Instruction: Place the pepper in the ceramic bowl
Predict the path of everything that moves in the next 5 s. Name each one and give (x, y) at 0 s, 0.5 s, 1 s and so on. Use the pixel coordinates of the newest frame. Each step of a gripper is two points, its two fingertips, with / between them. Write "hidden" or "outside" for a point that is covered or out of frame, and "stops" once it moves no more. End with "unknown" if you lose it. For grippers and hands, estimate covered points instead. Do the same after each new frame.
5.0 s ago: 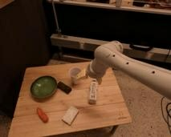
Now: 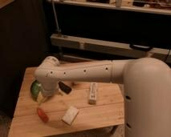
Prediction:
robot's right gripper: (60, 96)/(40, 105) (60, 97)/(39, 106) (60, 98)/(39, 108) (60, 99)/(39, 108) (60, 100)/(40, 109) (60, 100)/(40, 109) (60, 101)/(40, 109) (61, 101)/(40, 110) (59, 101)/(39, 111) (50, 103)/(31, 116) (50, 107)/(32, 121)

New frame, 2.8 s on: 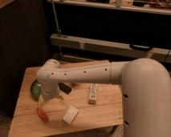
robot's right gripper: (60, 100)/(40, 109) (60, 101)/(40, 110) (61, 101)/(40, 110) (51, 102)/(32, 115) (50, 106)/(31, 119) (50, 109)/(32, 123) (48, 110)/(31, 125) (47, 110)/(30, 126) (46, 113)/(35, 124) (42, 117)/(39, 120) (42, 117)/(39, 119)

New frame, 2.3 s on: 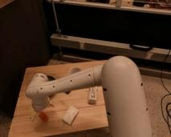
red pepper: (42, 115) (43, 115) (43, 115) (43, 114) (43, 114) (44, 114) (44, 114) (44, 113) stops
robot's right gripper: (51, 108)/(32, 122) (49, 109)/(31, 124) (47, 110)/(30, 125) (47, 111)/(31, 125) (43, 116)/(37, 121) (42, 117)/(39, 119) (42, 116)/(40, 119) (43, 115)/(40, 118) (43, 115)/(40, 117) (43, 114)/(40, 116) (44, 113)/(41, 115)

